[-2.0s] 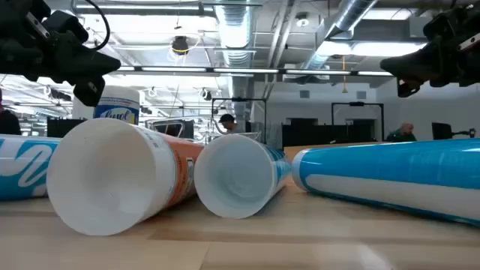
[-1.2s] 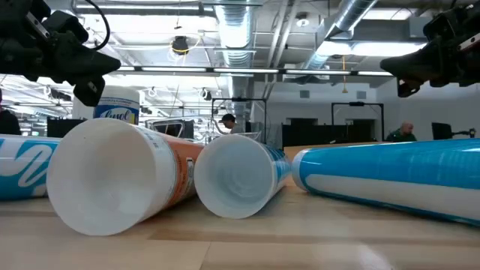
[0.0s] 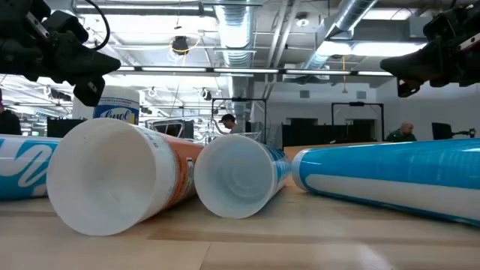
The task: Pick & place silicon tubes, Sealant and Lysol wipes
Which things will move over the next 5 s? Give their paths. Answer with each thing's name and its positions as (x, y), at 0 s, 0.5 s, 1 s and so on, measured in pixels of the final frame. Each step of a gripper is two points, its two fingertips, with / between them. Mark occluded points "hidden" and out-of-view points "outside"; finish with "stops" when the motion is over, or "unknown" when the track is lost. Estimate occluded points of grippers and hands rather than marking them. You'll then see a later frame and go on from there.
robot's right gripper: (380, 68)/(380, 68) (380, 68)/(380, 68) (380, 50)/(380, 50) (380, 24)/(380, 24) (441, 68)/(441, 68) (470, 89)/(469, 89) (467, 105)/(471, 113) (459, 134)/(478, 134) (451, 176)/(472, 167) (453, 186)/(468, 179) (426, 85)/(437, 97)

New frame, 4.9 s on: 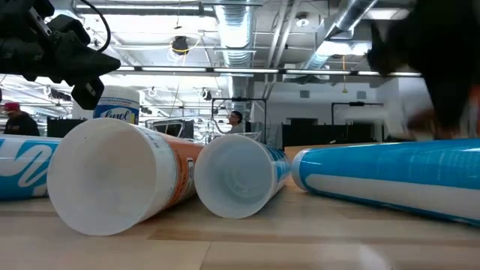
orange and white sealant tube: (455, 120) (403, 49) (360, 102) (354, 135) (350, 142) (348, 146) (348, 148) stops
robot's left gripper: (119, 66)/(119, 66) (119, 66)/(119, 66) (119, 66)/(119, 66) (118, 65)/(118, 65) (117, 65)/(117, 65) (117, 65)/(117, 65) (117, 65)/(117, 65) (117, 64)/(117, 64) (118, 62)/(118, 62) (118, 50)/(118, 50) outside
robot's right gripper: (445, 125)/(456, 131) (355, 54)/(366, 56) (328, 103)/(336, 99) (328, 140)/(335, 133) (332, 153)/(340, 144) (338, 152)/(347, 141) (338, 152)/(348, 140) (337, 120)/(344, 109) (266, 38)/(285, 63) (228, 41)/(255, 76) (275, 38)/(294, 59)

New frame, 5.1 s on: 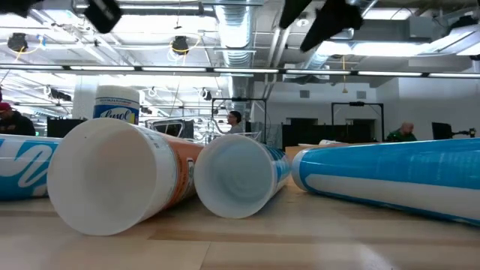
robot's left gripper: outside outside (243, 64)/(243, 64) (202, 83)/(202, 83) (215, 73)/(215, 73) (214, 73)/(214, 73) (206, 103)/(218, 93) (197, 155)/(224, 141) (197, 169)/(225, 155) (202, 168)/(230, 153) (202, 168)/(231, 153)
robot's right gripper: (287, 31)/(304, 51) outside/(355, 14) outside/(396, 25) outside/(392, 22) stops

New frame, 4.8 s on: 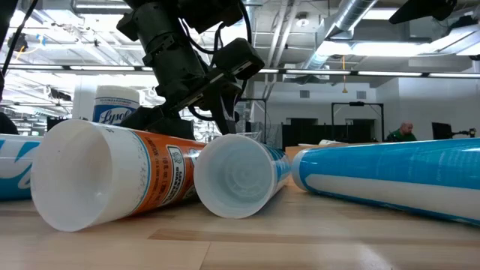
orange and white sealant tube: (123, 174) (115, 175) (113, 175) (108, 174) (103, 174) (99, 172) (95, 170) (92, 170) (89, 170) (89, 170) (85, 168)
robot's left gripper: (202, 168)/(230, 153) (197, 171)/(232, 154) (197, 172)/(234, 154) (180, 176)/(217, 162) (159, 180)/(196, 172) (160, 178)/(193, 173) (165, 177)/(196, 172) (176, 176)/(208, 168) (173, 160)/(205, 151) (156, 154)/(190, 144) (166, 161)/(204, 147)
robot's right gripper: outside/(392, 22) outside/(392, 22) outside/(391, 22) outside/(388, 21) outside/(387, 21) outside/(387, 21) outside/(387, 21) (390, 0)/(386, 23) (387, 6)/(384, 27) (387, 5)/(384, 27) (379, 11)/(380, 31)

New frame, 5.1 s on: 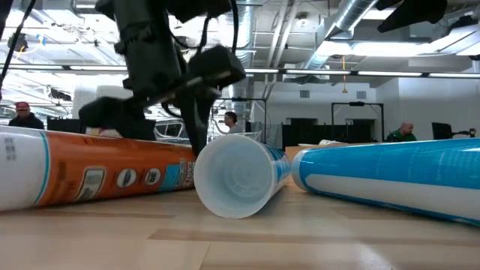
orange and white sealant tube: (84, 168) (86, 168) (88, 165) (101, 131) (147, 51) (247, 9) (295, 5) (303, 3) (310, 2) (321, 6) (320, 11)
robot's left gripper: (162, 173)/(202, 160) (147, 197)/(189, 189) (162, 193)/(194, 185) (170, 159)/(201, 153) (204, 91)/(232, 82) (263, 15)/(283, 0) outside outside outside outside outside
robot's right gripper: (379, 11)/(379, 31) (379, 11)/(379, 31) (379, 11)/(379, 31) (379, 11)/(380, 31) (383, 11)/(382, 33) outside/(369, 10) outside outside outside outside outside

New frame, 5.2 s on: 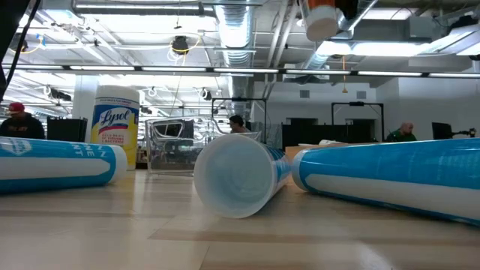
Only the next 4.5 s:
orange and white sealant tube: (320, 13) (331, 39) (341, 65) (342, 107) (353, 137) (360, 143) (365, 143) (365, 143) (363, 145) (359, 149)
robot's left gripper: outside outside (241, 33)/(265, 24) (228, 52)/(254, 48) (201, 43)/(228, 42) (193, 42)/(218, 41) (191, 43)/(217, 41) (191, 43)/(217, 41) (191, 43)/(217, 41) (186, 44)/(211, 41)
robot's right gripper: outside/(299, 1) (303, 2)/(309, 15) (334, 75)/(343, 78) (334, 123)/(343, 119) (353, 157)/(359, 149) (362, 163)/(368, 153) (369, 158)/(375, 148) (368, 158)/(373, 149) (367, 159)/(373, 148) (366, 157)/(375, 141)

